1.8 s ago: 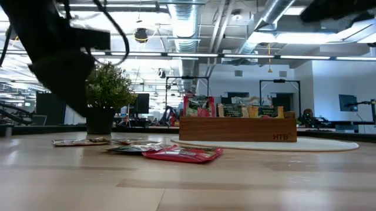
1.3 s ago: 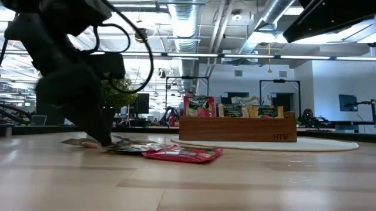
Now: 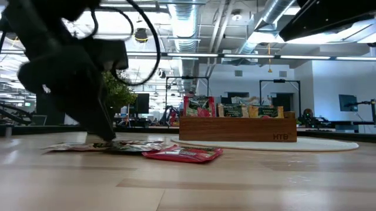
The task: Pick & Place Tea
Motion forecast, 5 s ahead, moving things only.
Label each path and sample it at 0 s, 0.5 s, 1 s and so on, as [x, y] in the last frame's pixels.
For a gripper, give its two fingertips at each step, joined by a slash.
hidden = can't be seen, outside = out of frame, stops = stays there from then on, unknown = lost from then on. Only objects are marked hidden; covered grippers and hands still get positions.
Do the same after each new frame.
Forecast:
tan tea bag: [79, 147] [87, 145] [112, 93] [151, 47] [153, 50] [167, 66] [209, 85] [235, 97] [236, 99] stops
robot's left gripper: [115, 138]/[113, 139] [106, 160]/[104, 162] [138, 99]/[138, 99] [171, 32]/[171, 32] [171, 32]/[171, 32] [156, 26]/[160, 23] [142, 29]/[148, 28] [139, 39]/[144, 39] stops
robot's right gripper: [295, 31]/[283, 38] [294, 31]/[282, 38] [261, 28]/[255, 38] [178, 27]/[188, 46] [175, 34]/[177, 37] [199, 61]/[199, 61] [244, 83]/[244, 83] [244, 87]/[244, 87] [252, 99]/[252, 99] [257, 94]/[257, 94] [252, 93]/[252, 93]

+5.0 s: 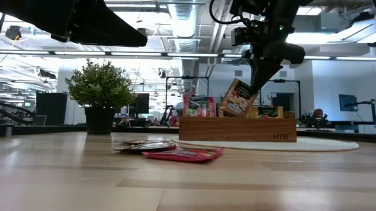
tan tea bag: [143, 147] [143, 147] [143, 147] [143, 147] [143, 147] [153, 148] [159, 148] [172, 152] [204, 151] [204, 151] [209, 153]
red strawberry tea bag: [183, 154] [183, 154] [183, 154] [183, 154] [183, 154] [209, 154] [232, 152] [240, 150] [255, 145] stops
robot's left gripper: [139, 41]/[145, 40] [139, 41]/[145, 40] [139, 42]/[144, 41] [132, 112]/[132, 107] [119, 125]/[115, 123] [145, 127]/[146, 127] [153, 125]/[155, 124] [146, 152]/[145, 149] [168, 120]/[170, 117] [172, 149]/[174, 149] [173, 149]/[175, 149]
robot's right gripper: [252, 93]/[252, 93] [252, 93]/[251, 92] [242, 80]/[241, 79] [255, 42]/[250, 46] [197, 93]/[199, 97] [184, 152]/[187, 152] [229, 103]/[230, 103] [200, 159]/[202, 159] [234, 136]/[236, 136] [222, 147]/[233, 152] [226, 154]/[228, 156]

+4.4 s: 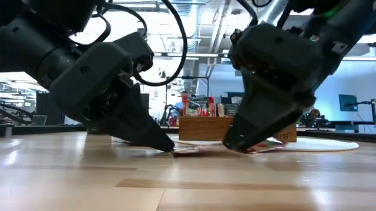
tan tea bag: [203, 150] [208, 152] [213, 155] [219, 157] [224, 130] [229, 104] [234, 77] [234, 97] [234, 113] stops
robot's left gripper: [171, 147]/[173, 148] [173, 150]/[175, 150] [160, 117]/[161, 115] [166, 118]/[166, 115] [189, 156]/[190, 157] [182, 155]/[182, 156] [157, 145]/[157, 146] [156, 145]/[156, 147] [157, 144]/[157, 146] [129, 86]/[130, 86] [151, 118]/[157, 120]
robot's right gripper: [228, 148]/[238, 151] [220, 150]/[225, 154] [237, 129]/[237, 129] [263, 116]/[263, 119] [254, 150]/[261, 159] [259, 142]/[259, 142] [242, 68]/[242, 68] [243, 100]/[243, 100] [241, 98]/[237, 92] [259, 69]/[258, 69] [309, 119]/[307, 121]

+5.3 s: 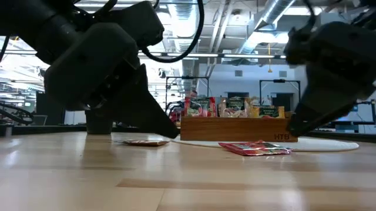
red strawberry tea bag: [255, 148] [233, 149] [239, 151] [250, 153] [262, 154] [269, 153] [259, 153] [225, 157] [220, 157] [216, 152] [211, 145]
robot's left gripper: [175, 129]/[178, 133] [190, 121]/[194, 124] [196, 147]/[198, 150] [203, 150]/[204, 152] [213, 146]/[215, 147] [234, 153]/[237, 155] [236, 147]/[239, 149] [201, 105]/[205, 103] [177, 143]/[185, 143] [193, 160]/[199, 161] [197, 143]/[197, 143]
robot's right gripper: [291, 131]/[294, 135] [263, 141]/[267, 152] [250, 138]/[251, 141] [276, 143]/[278, 164] [320, 125]/[320, 146] [284, 138]/[295, 164] [289, 159]/[289, 160] [283, 118]/[283, 118] [245, 88]/[248, 106] [271, 43]/[268, 67] [274, 83]/[269, 96]

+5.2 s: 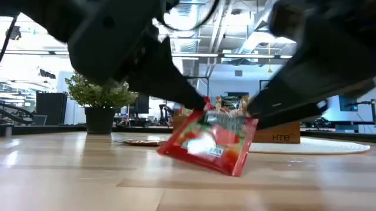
tan tea bag: [142, 142] [142, 142] [142, 142] [142, 142] [142, 142] [142, 142] [142, 142] [142, 142] [142, 142] [142, 142] [151, 143]
red strawberry tea bag: [209, 142] [197, 120] [215, 107] [213, 90] [195, 86] [198, 101] [199, 109] [200, 115] stops
robot's left gripper: [202, 107]/[202, 107] [204, 64]/[204, 64] [194, 52]/[195, 52] [164, 52]/[169, 52] [128, 49]/[132, 50] [128, 49]/[132, 50] [129, 48]/[133, 48] [128, 50]/[131, 50] [109, 82]/[115, 83] [106, 121]/[114, 124] [134, 135]/[134, 135]
robot's right gripper: [254, 114]/[251, 126] [226, 127]/[228, 138] [221, 115]/[221, 116] [227, 82]/[227, 82] [203, 90]/[203, 90] [203, 107]/[203, 107] [206, 108]/[206, 105] [195, 64]/[199, 60] [260, 20]/[255, 27] outside [274, 5]/[270, 10]

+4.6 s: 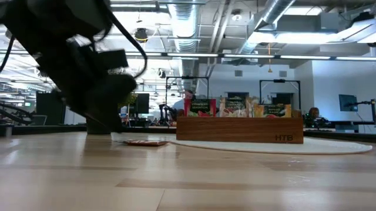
tan tea bag: [142, 142] [153, 143] [178, 154] [196, 160] [202, 158] [225, 83] [244, 84] [240, 96] [236, 110] stops
robot's left gripper: [114, 127]/[119, 129] [144, 141]/[144, 141] [196, 80]/[196, 80] [121, 157]/[121, 157] [110, 158]/[110, 158] [106, 126]/[106, 126] stops
robot's right gripper: outside [277, 7]/[272, 13] [249, 43]/[246, 52] [171, 136]/[175, 133] [183, 177]/[179, 171] [205, 85]/[205, 85] [242, 72]/[242, 72] [231, 85]/[231, 85] [230, 98]/[230, 98] [224, 104]/[227, 95] [228, 79]/[229, 79]

